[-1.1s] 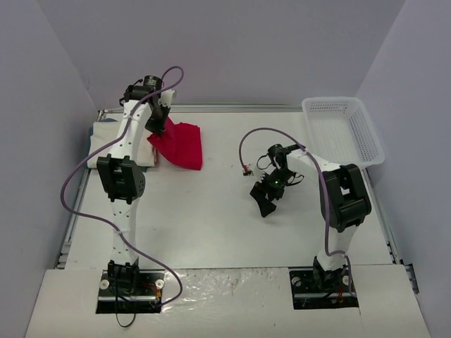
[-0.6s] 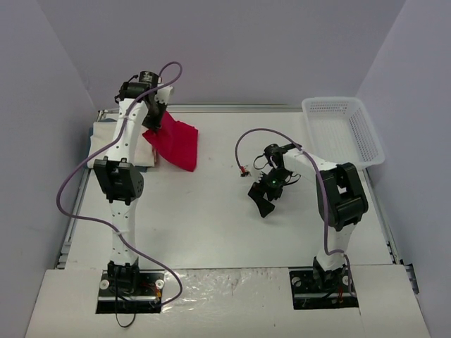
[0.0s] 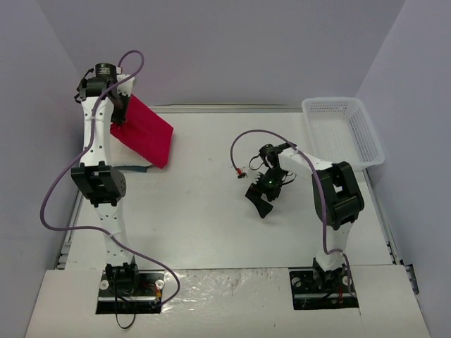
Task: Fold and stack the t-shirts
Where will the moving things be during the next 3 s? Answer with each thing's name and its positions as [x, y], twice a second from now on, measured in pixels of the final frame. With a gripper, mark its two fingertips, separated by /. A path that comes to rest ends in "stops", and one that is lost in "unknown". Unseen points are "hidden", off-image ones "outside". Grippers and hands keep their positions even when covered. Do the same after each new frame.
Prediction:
folded red t-shirt: [144, 132] [138, 132] [133, 135] [135, 142] stops
left gripper: [118, 126]/[123, 124] [111, 128]/[115, 126] [101, 132]/[107, 131] [98, 138]/[108, 139] [98, 149]/[114, 151] [124, 180]/[142, 184] [124, 179]/[142, 183]
right gripper: [267, 213]/[276, 199] [267, 213]/[275, 199] [266, 213]/[275, 199] [266, 212]/[275, 199] [267, 202]/[276, 189] [287, 168]/[302, 160] [294, 170]/[308, 167]

